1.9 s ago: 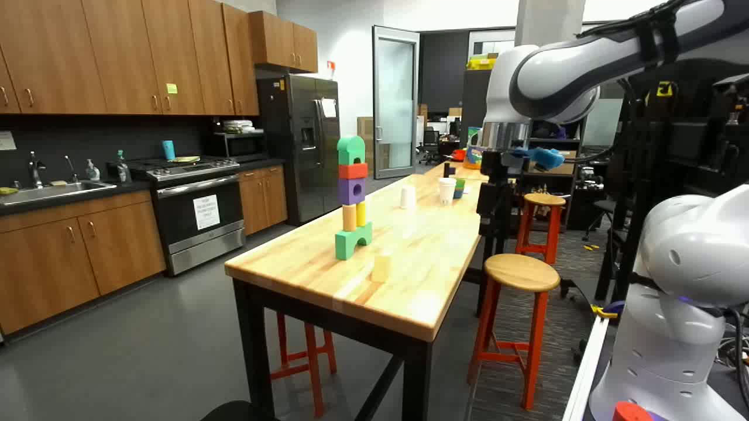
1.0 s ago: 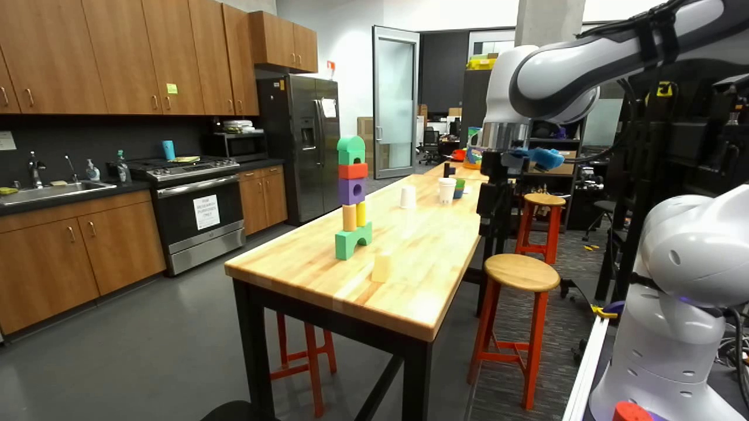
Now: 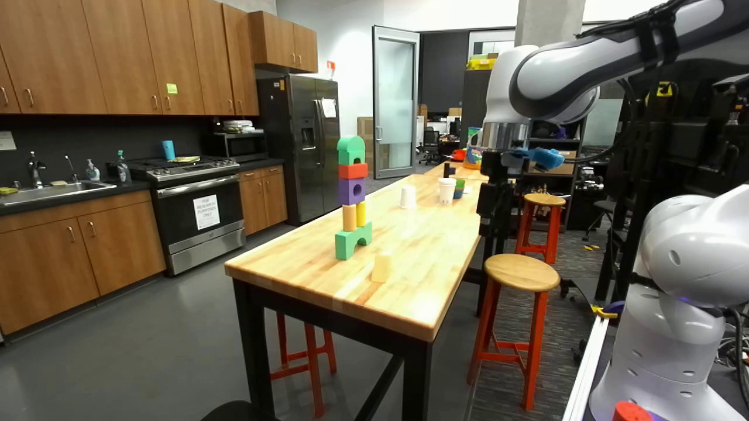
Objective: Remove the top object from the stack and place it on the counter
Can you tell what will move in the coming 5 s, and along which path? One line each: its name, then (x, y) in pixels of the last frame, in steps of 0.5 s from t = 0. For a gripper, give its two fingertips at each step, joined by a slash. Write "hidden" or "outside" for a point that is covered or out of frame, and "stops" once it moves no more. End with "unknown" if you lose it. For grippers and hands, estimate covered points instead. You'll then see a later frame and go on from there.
gripper: (494, 229)/(483, 238) (492, 200)/(482, 207) (492, 193)/(482, 201) (492, 193)/(482, 201) (492, 193)/(482, 201) (467, 178)/(457, 187) (417, 168)/(402, 179) (392, 155)/(372, 164) (391, 151)/(370, 159) (380, 153)/(358, 161) (356, 136)/(330, 141)

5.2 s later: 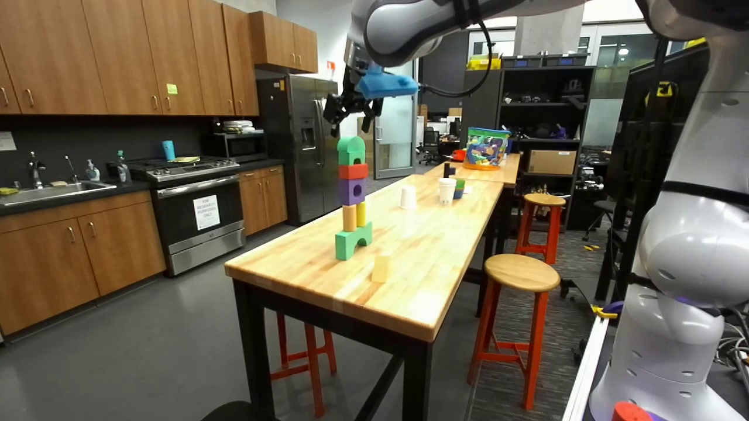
gripper: (363, 133)/(334, 137) (363, 118)/(330, 119) (350, 113)/(315, 109) (345, 120)/(308, 114) (349, 128)/(312, 120) (361, 144)/(330, 140) (360, 146)/(329, 142) (356, 151)/(325, 148) (356, 143)/(328, 138) (357, 136)/(331, 129) (359, 140)/(334, 132)

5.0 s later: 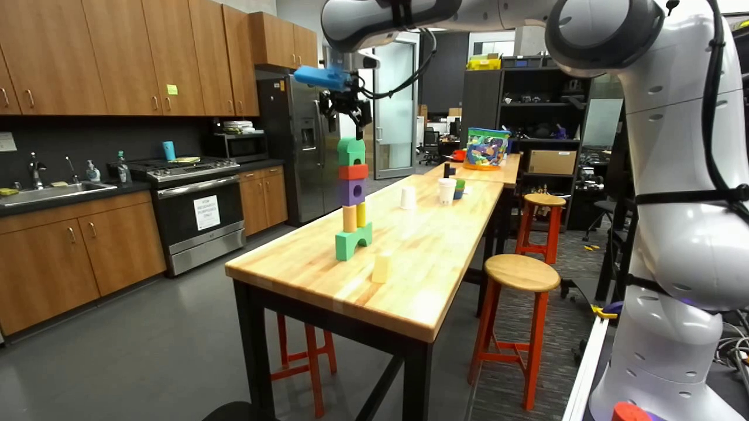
green semicircle block: (351, 144) (351, 144) (351, 144) (351, 144) (350, 144) (349, 143) (355, 117) (384, 95) (401, 127) (413, 172) (422, 198)
gripper: (359, 140)/(334, 132) (365, 139)/(341, 132) (364, 141)/(340, 134) (363, 144)/(338, 137) (358, 146)/(341, 141) (355, 146)/(344, 142) (359, 127)/(347, 123) (391, 83)/(379, 80) (407, 127)/(395, 125) (418, 177)/(408, 175) (428, 203)/(420, 199)

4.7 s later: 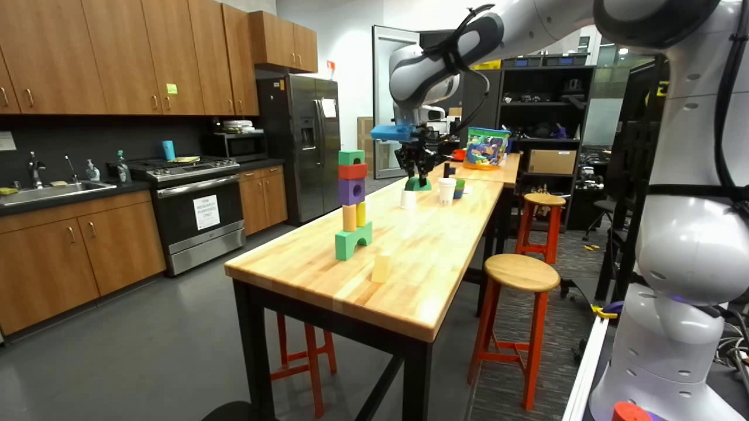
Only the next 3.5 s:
green semicircle block: (418, 185) (424, 205) (421, 202) (418, 197) (414, 193) (412, 194) (412, 206) (414, 225)
gripper: (423, 187)/(413, 185) (429, 208)/(421, 204) (433, 212)/(422, 210) (434, 200)/(420, 199) (419, 195)/(405, 196) (418, 195)/(404, 196) (417, 208)/(403, 210) (420, 226)/(407, 227)

